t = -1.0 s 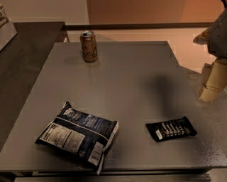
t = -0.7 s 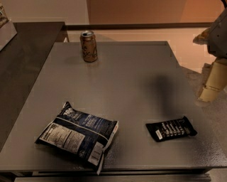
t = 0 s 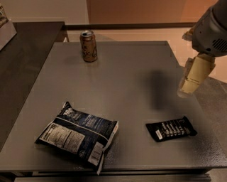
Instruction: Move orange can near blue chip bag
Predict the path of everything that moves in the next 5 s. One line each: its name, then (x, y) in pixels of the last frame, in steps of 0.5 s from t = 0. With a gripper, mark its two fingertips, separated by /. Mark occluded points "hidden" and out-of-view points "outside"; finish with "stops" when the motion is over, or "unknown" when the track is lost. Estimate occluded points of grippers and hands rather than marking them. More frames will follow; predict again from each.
robot gripper with cream fingers: (182, 95)/(184, 37) (160, 83)/(170, 33) (142, 71)/(156, 27) (127, 63)/(143, 26) (112, 55)/(130, 24) (103, 54)/(121, 25) (96, 54)/(115, 26) (88, 56)/(107, 28) (81, 56)/(99, 30) (79, 54)/(96, 31) (81, 51)/(91, 35)

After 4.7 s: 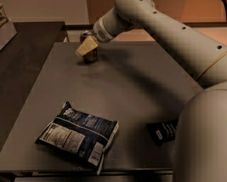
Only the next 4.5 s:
orange soda can: (89, 47) (89, 46) (92, 48) (95, 51) (101, 59) (107, 70) (109, 79) (106, 85) (103, 90) (101, 93)
robot gripper with cream fingers: (78, 54)/(94, 31) (82, 49)/(90, 37) (85, 50)/(91, 41) (89, 54)/(94, 44) (95, 62)/(100, 51) (102, 73)/(106, 60) (104, 82)/(108, 68) (101, 90)/(105, 73) (98, 97)/(102, 79) (96, 100)/(100, 82)

